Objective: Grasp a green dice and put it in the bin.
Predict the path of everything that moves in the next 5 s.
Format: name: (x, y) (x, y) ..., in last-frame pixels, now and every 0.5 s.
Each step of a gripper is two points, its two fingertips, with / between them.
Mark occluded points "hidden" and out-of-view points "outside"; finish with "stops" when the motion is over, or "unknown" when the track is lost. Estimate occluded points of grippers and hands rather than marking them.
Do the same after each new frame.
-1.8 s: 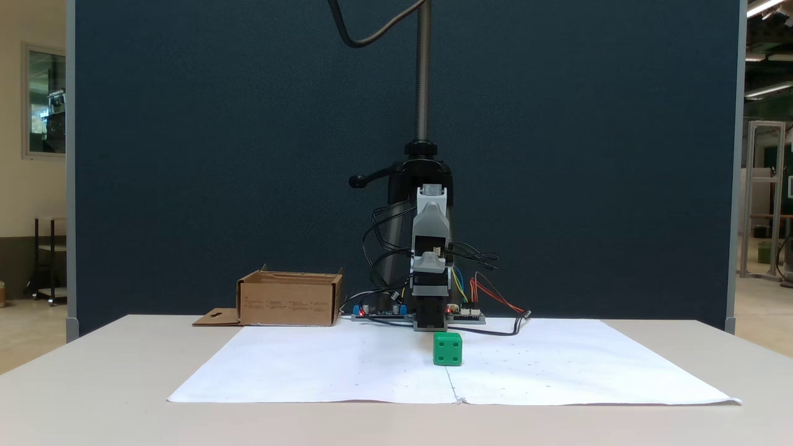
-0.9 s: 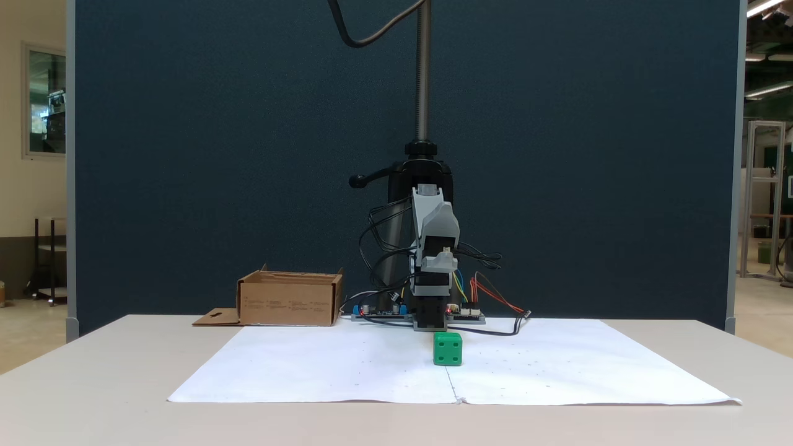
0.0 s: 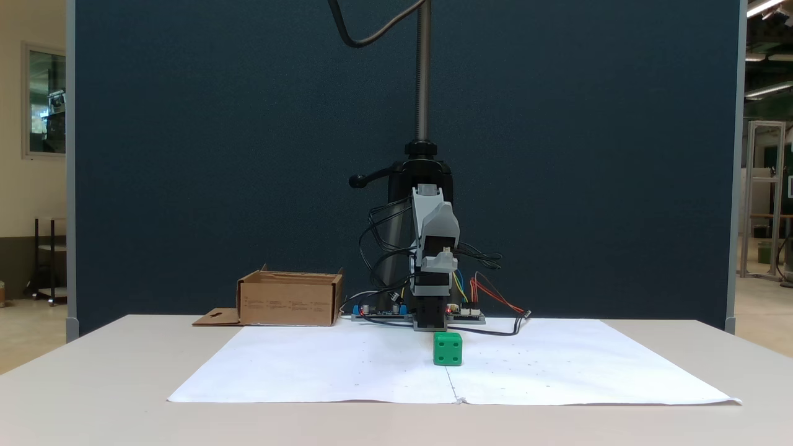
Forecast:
gripper: (446, 185)/(447, 219) (446, 185)/(447, 219) (447, 189)/(447, 225) (452, 204)/(450, 246) (454, 168)/(456, 208) (452, 221)/(452, 246) (440, 241)/(444, 259) (428, 248)/(433, 265) (448, 264)/(447, 276) (452, 274)/(450, 283) (452, 274)/(449, 283)

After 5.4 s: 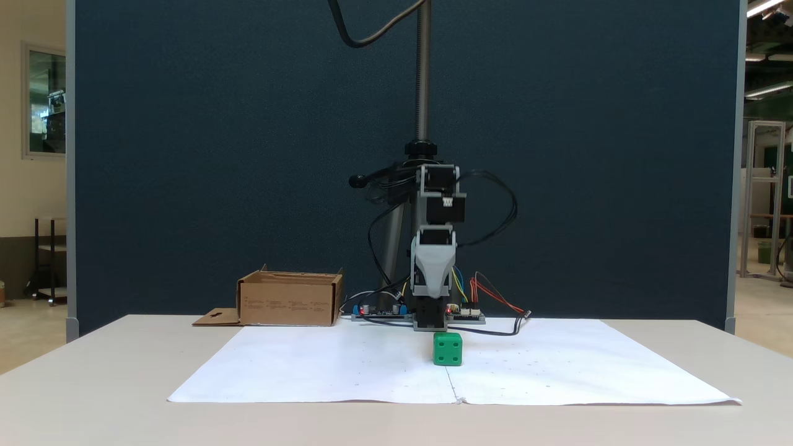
green dice: (447, 349) (447, 349) (447, 349) (447, 349) (447, 349) (447, 349) (447, 349) (446, 348) (423, 327) (365, 275) (323, 247)
gripper: (442, 290)/(442, 296) (445, 310)/(445, 317) (452, 333)/(450, 334) (450, 349)/(450, 349) (451, 360)/(450, 358) (451, 364)/(450, 361) (455, 366)/(453, 364) (456, 368)/(455, 367) (445, 334)/(445, 337) (394, 237)/(401, 246) (263, 249)/(280, 254)

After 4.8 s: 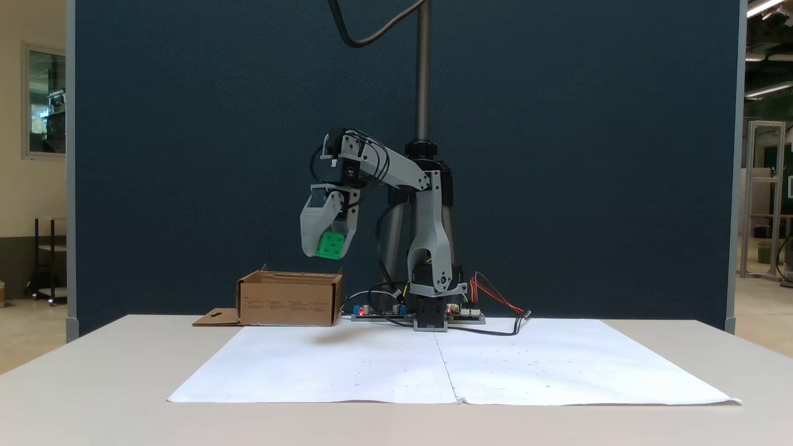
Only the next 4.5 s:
green dice: (331, 244) (312, 250) hidden hidden hidden hidden hidden hidden hidden hidden
gripper: (287, 246)/(303, 253) (271, 250)/(286, 255) (252, 257)/(282, 266) (231, 177)/(255, 205) (343, 146)/(357, 187) (432, 221)/(434, 257) (428, 234)/(430, 274) (431, 221)/(433, 262) (433, 213)/(434, 253) (433, 176)/(435, 207)

